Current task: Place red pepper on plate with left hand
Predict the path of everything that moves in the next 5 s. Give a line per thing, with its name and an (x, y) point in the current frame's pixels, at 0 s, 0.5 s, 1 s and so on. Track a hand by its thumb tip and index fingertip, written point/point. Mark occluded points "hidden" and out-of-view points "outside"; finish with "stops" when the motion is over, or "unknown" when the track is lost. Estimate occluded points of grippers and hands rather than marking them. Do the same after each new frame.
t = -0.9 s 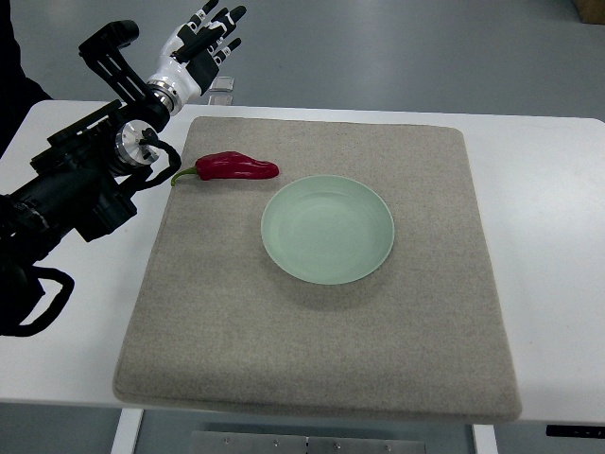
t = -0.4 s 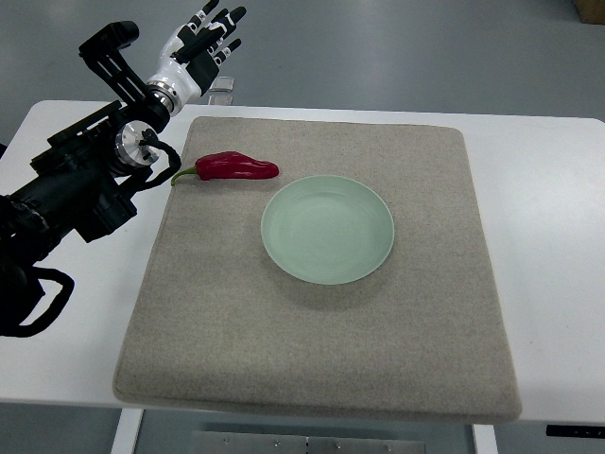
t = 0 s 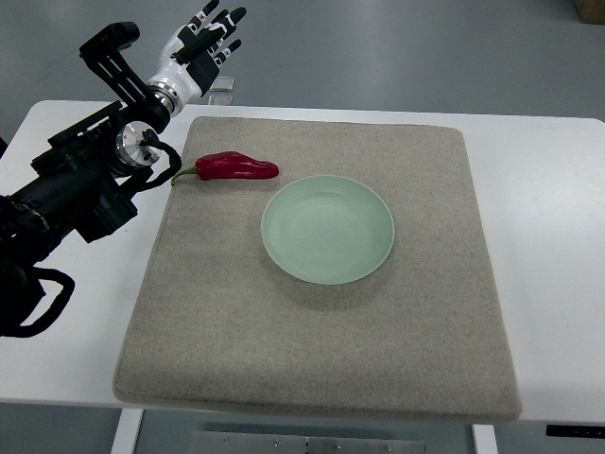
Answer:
red pepper: (233, 166) (233, 166) (233, 166) (233, 166) (233, 166) (233, 166) (232, 168) (228, 178) (246, 174) (270, 168) (307, 182)
black and white robot hand: (244, 10)/(217, 1) (258, 41)/(237, 13) (272, 72)/(257, 25) (262, 120)/(265, 61) (228, 175)/(259, 119) (223, 195)/(259, 142) (228, 204)/(264, 152) (232, 193)/(252, 169) (251, 186)/(267, 168) (274, 181)/(290, 163) (309, 195)/(328, 178)

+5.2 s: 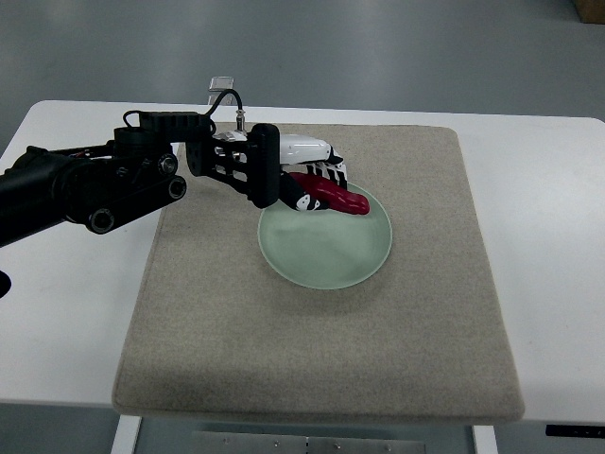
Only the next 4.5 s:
red pepper: (325, 192) (340, 206) (341, 213) (340, 219) stops
black and white robot hand: (325, 205)/(345, 188) (341, 220)/(361, 204) (340, 225)/(366, 203) (323, 214)/(359, 173) (287, 163)/(311, 100) (255, 94)/(242, 32) (238, 41)/(201, 5) (227, 22)/(192, 7) (225, 23)/(193, 8) (231, 27)/(199, 12)

